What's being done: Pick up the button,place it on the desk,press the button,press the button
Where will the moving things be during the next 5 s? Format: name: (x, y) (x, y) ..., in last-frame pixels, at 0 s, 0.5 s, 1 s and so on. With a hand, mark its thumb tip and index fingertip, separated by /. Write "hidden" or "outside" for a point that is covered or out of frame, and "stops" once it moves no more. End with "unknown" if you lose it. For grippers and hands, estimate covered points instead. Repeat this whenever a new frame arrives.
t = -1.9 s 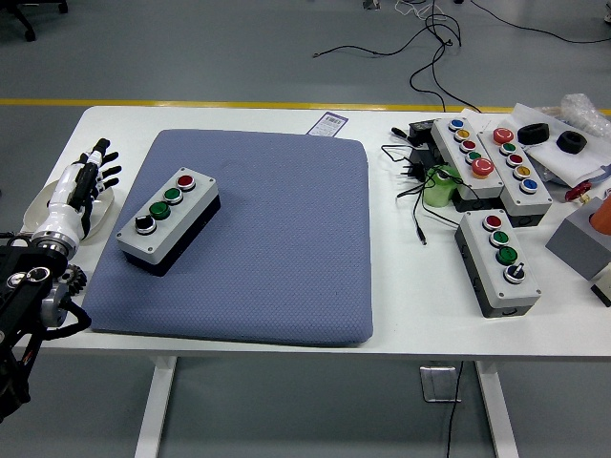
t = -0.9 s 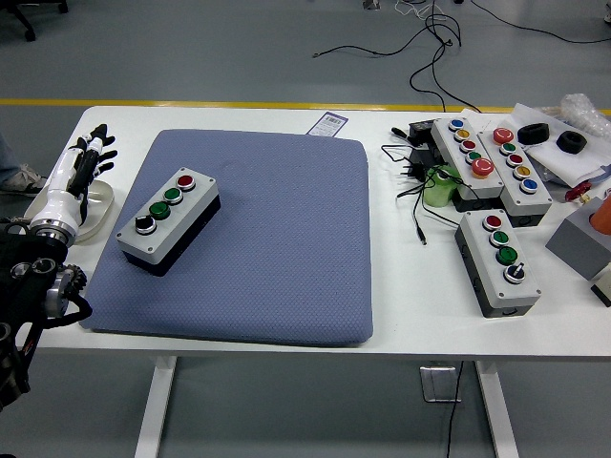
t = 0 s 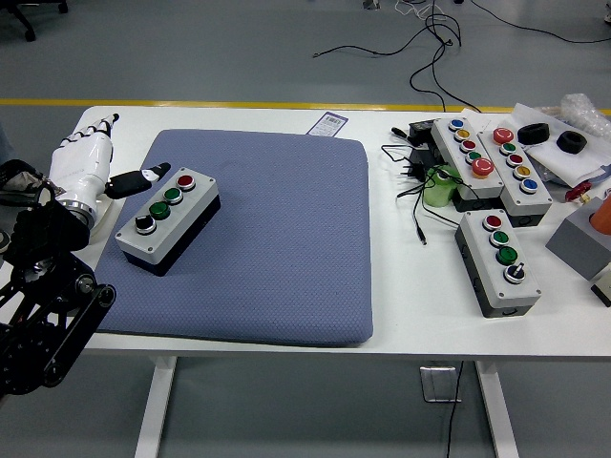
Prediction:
white and black robot hand: (169, 165)/(117, 115) (183, 173)/(131, 124) (168, 165)/(112, 119) (159, 160)/(102, 115) (157, 158)/(100, 112) (160, 167)/(104, 119) (168, 175)/(114, 124) (190, 194)/(142, 141) (204, 212)/(164, 159) (200, 223)/(166, 166) (197, 232)/(163, 174)
human hand on the left: outside outside outside outside outside outside (8, 73)/(7, 86) (10, 62)/(9, 73) (14, 50)/(12, 58) (27, 35)/(25, 45) (44, 25)/(42, 35)
human hand on the right: outside outside outside outside outside outside (91, 10)/(98, 12) (107, 9)/(114, 12) (122, 10)/(129, 13) (131, 12)/(139, 14) (140, 9)/(146, 11)

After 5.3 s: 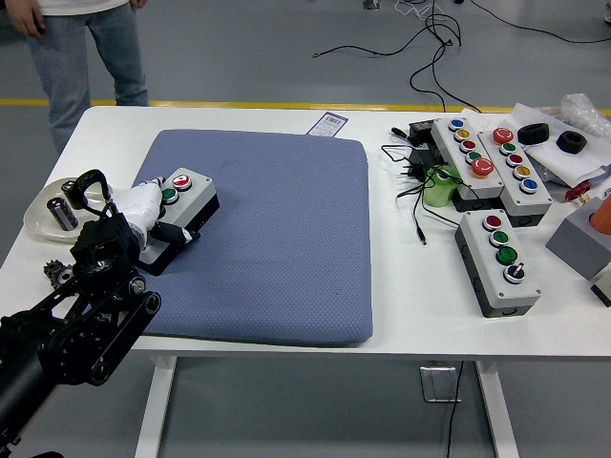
grey push-button box: (166, 220) (165, 221) (164, 220) (181, 220) (180, 233) stops
white and black robot hand: (199, 236)/(163, 178) (197, 234)/(161, 179) (197, 227)/(161, 182) (219, 200)/(184, 182) (225, 175)/(188, 173) (230, 167)/(194, 147) (240, 207)/(204, 157) (233, 234)/(197, 178) (217, 245)/(181, 189) (210, 254)/(179, 195) (206, 256)/(180, 196)
human hand on the left: (43, 28)/(41, 38) (45, 28)/(44, 38) (45, 29)/(44, 39) (44, 29)/(43, 39) (44, 29)/(43, 40) (43, 30)/(42, 41) (36, 34)/(35, 45) (27, 38)/(25, 49) outside outside outside
human hand on the right: (134, 6)/(137, 9) (144, 3)/(149, 6) (137, 3)/(141, 6) (140, 3)/(144, 6) (140, 4)/(145, 7) (139, 4)/(144, 7) (142, 4)/(148, 8) (132, 11)/(140, 16) (105, 17)/(116, 26) (117, 12)/(128, 22) (97, 9)/(105, 16)

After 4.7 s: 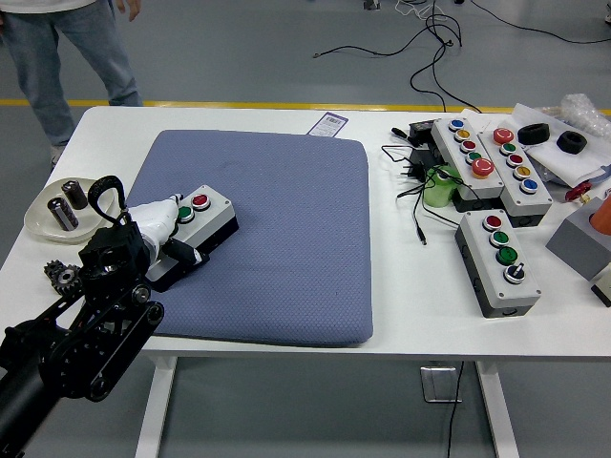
grey push-button box: (180, 238) (178, 234) (166, 229) (189, 217) (212, 210) (215, 222) (211, 227) (216, 226) stops
white and black robot hand: (208, 258)/(181, 197) (204, 255)/(180, 195) (192, 252)/(171, 190) (204, 244)/(200, 179) (221, 240)/(236, 173) (217, 250)/(245, 189) (218, 253)/(240, 192) (228, 236)/(243, 164) (232, 201)/(228, 135) (226, 173)/(208, 147) (229, 194)/(220, 198)
human hand on the right: (121, 11)/(131, 20) (81, 7)/(88, 14) (68, 4)/(75, 10) (68, 5)/(76, 11) (70, 5)/(77, 11) (70, 6)/(77, 12) (69, 6)/(77, 12) (68, 6)/(76, 12) (65, 5)/(72, 11) (62, 3)/(68, 9) outside

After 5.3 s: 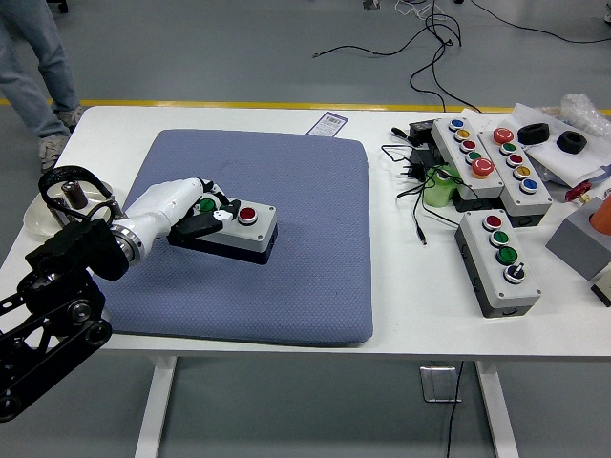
white and black robot hand: (238, 202)/(228, 205) (237, 204)/(226, 207) (233, 215)/(223, 211) (259, 212)/(249, 209) (259, 219)/(247, 214) (254, 208)/(242, 198) (242, 117)/(240, 95) (170, 52)/(176, 28) (152, 82)/(179, 82) (130, 99)/(152, 100) (125, 111)/(146, 113)

